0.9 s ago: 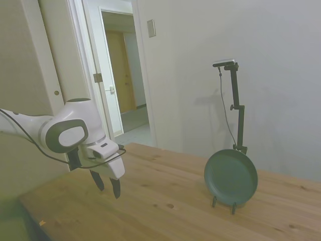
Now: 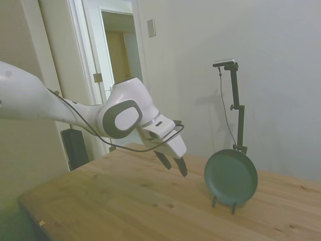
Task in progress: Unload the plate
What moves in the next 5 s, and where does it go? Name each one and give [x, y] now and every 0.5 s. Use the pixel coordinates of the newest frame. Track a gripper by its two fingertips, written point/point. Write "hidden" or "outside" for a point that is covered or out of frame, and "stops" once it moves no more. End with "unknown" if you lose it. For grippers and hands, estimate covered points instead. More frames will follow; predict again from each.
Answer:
green plate: [231, 178] [231, 178] [231, 178] [231, 178] [231, 178] [231, 178] [231, 178] [231, 178] [229, 177] [228, 175] [227, 172]
gripper: [184, 174]/[169, 167] [202, 159]/[186, 160] [202, 167]/[188, 166] [220, 161]/[206, 159] [215, 164]/[201, 161] [211, 167]/[198, 164] [211, 172]/[197, 167] [212, 169]/[198, 164] [207, 166]/[200, 164] [205, 164]/[202, 163] [204, 160]/[204, 160]

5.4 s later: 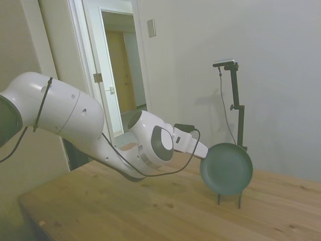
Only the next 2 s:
green plate: [226, 169] [215, 158] [199, 152] [182, 178] [184, 202]
gripper: [202, 157]/[202, 157] [193, 144]/[193, 144] [178, 137]/[178, 137] [161, 163]/[161, 163] [166, 185]/[166, 185]

